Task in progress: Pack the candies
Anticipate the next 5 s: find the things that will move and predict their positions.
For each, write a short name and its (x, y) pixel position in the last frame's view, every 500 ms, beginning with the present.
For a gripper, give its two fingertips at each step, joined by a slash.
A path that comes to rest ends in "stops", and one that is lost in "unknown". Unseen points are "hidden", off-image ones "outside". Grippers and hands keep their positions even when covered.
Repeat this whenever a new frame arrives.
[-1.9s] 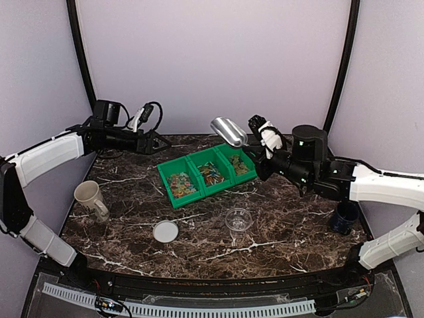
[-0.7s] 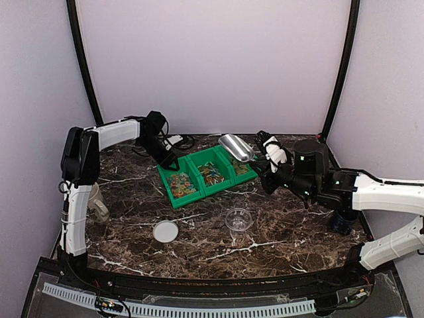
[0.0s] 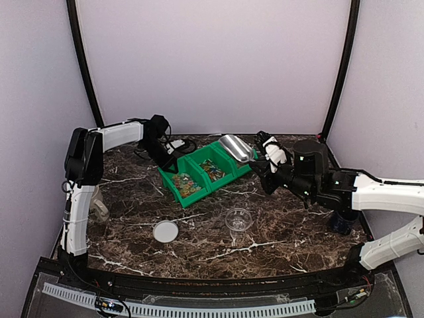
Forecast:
green three-compartment candy bin: (208, 173) (210, 169) (206, 162) (201, 169) (196, 175) (195, 177) stops
metal scoop: (240, 151) (239, 148) (233, 139) (220, 166) (213, 181) (208, 190) (201, 194) (193, 196) (185, 195) stops
robot's left gripper: (177, 171)/(178, 172) (185, 184)/(186, 184) (184, 180)/(185, 180) (176, 179)/(177, 179) (167, 186)/(168, 187) stops
robot's right gripper: (250, 164)/(252, 162) (251, 164)/(252, 163) (242, 145)/(244, 143) (233, 170)/(235, 168) (226, 187)/(227, 185) (221, 191)/(222, 189) (214, 194)/(214, 192) (208, 198)/(208, 196) (196, 199)/(197, 197) (195, 201)/(197, 199) (198, 201)/(199, 200)

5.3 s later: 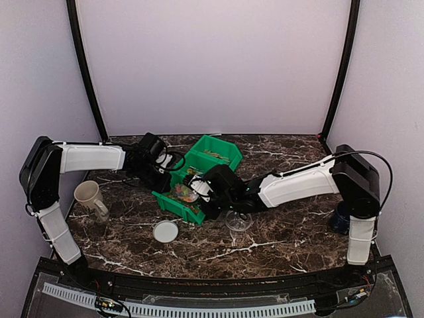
metal scoop: (189, 195) (193, 195) (196, 193) (199, 191) (203, 186) (215, 182) (237, 184) (250, 202) (255, 216) (255, 221) (254, 223)
robot's right gripper: (200, 201)/(202, 200) (204, 202)/(206, 201) (207, 201)/(208, 200) (210, 200)/(211, 199) (213, 199)/(215, 197) (222, 185)/(224, 184) (248, 190)/(250, 189) (263, 215)/(264, 213) (267, 229)/(268, 227) (267, 229)/(269, 227) (266, 233)/(268, 231)

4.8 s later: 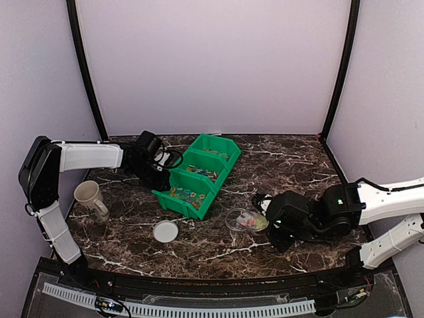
green three-compartment candy bin: (196, 176) (196, 176) (196, 176) (196, 176) (196, 176) (196, 176) (196, 176) (196, 176) (196, 176) (197, 170) (198, 161)
metal scoop: (255, 222) (252, 224) (251, 226) (249, 226) (246, 223) (246, 213) (246, 196) (242, 176) (229, 167) (216, 151) (207, 144)
clear plastic jar: (238, 223) (238, 223) (238, 224) (238, 224) (238, 224) (241, 217) (245, 203) (247, 188) (247, 184) stops
robot's left gripper: (168, 188)/(170, 188) (168, 188)/(170, 188) (168, 188)/(170, 188) (168, 188)/(170, 188) (168, 188)/(170, 188) (168, 188)/(170, 188) (168, 188)/(170, 188) (168, 188)/(170, 188) (168, 188)/(170, 188) (174, 187)/(176, 186) (179, 180)/(181, 179)
robot's right gripper: (267, 232)/(269, 230) (266, 233)/(268, 231) (267, 233)/(269, 232) (263, 232)/(265, 230) (260, 226)/(262, 224) (257, 218)/(258, 216) (262, 198)/(263, 196) (256, 179)/(258, 177) (246, 162)/(247, 160) (222, 160)/(223, 158) (219, 146)/(220, 144)

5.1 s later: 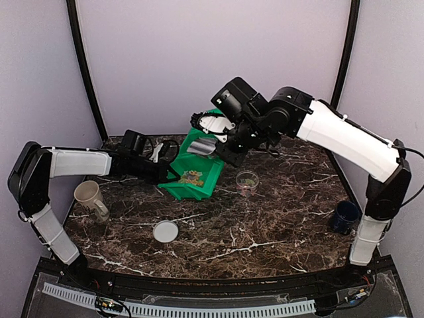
green three-compartment candy bin: (198, 158) (192, 167) (192, 174) (194, 183) (192, 184) (192, 182) (194, 182) (195, 181) (196, 177) (194, 174) (197, 176)
metal scoop: (207, 148) (209, 167) (205, 186) (195, 200) (183, 200) (181, 200) (183, 199) (185, 197) (190, 193) (193, 191) (196, 190)
robot's left gripper: (178, 178)/(179, 177) (167, 184)/(168, 184) (167, 184)/(169, 184) (167, 192)/(169, 193) (165, 193)/(167, 194) (164, 193)/(166, 193) (165, 191)/(167, 192) (167, 191)/(168, 191) (171, 187)/(173, 188) stops
robot's right gripper: (219, 153)/(221, 151) (222, 171)/(223, 168) (218, 188)/(219, 186) (208, 200)/(209, 198) (193, 204)/(194, 202) (190, 208)/(191, 206) (193, 207)/(193, 205) (197, 204)/(198, 203) (202, 200)/(203, 198) (204, 197)/(206, 195) (208, 197)/(209, 196)

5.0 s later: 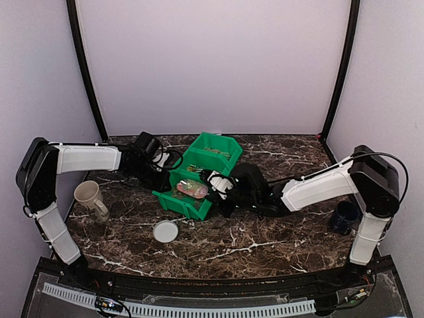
metal scoop: (196, 190) (208, 187) (229, 165) (251, 169) (264, 174) (261, 177) (256, 180) stops
robot's right gripper: (208, 197)/(209, 196) (218, 197)/(219, 196) (236, 179)/(238, 177) (270, 174)/(272, 173) (272, 183)/(274, 182) (269, 186)/(271, 185) (266, 186)/(268, 185) stops

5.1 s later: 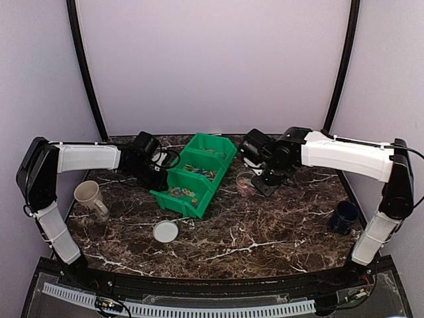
green three-compartment candy bin: (194, 175) (194, 177) (195, 177) (195, 177) (195, 177) (195, 177) (195, 177) (192, 176) (180, 175) (160, 175) (152, 180)
metal scoop: (254, 181) (255, 177) (246, 177) stops
robot's left gripper: (166, 188)/(168, 188) (167, 188)/(168, 189) (168, 187)/(171, 188) (168, 179)/(177, 180) (170, 169)/(181, 171) (176, 159)/(187, 160) (179, 165)/(187, 166) (178, 164)/(180, 164) (164, 162)/(166, 163) (143, 160)/(145, 161) (135, 167)/(137, 168)
robot's right gripper: (266, 186)/(267, 184) (267, 182)/(269, 181) (257, 178)/(259, 176) (253, 184)/(254, 182) (252, 182)/(254, 181) (253, 183)/(255, 182) stops

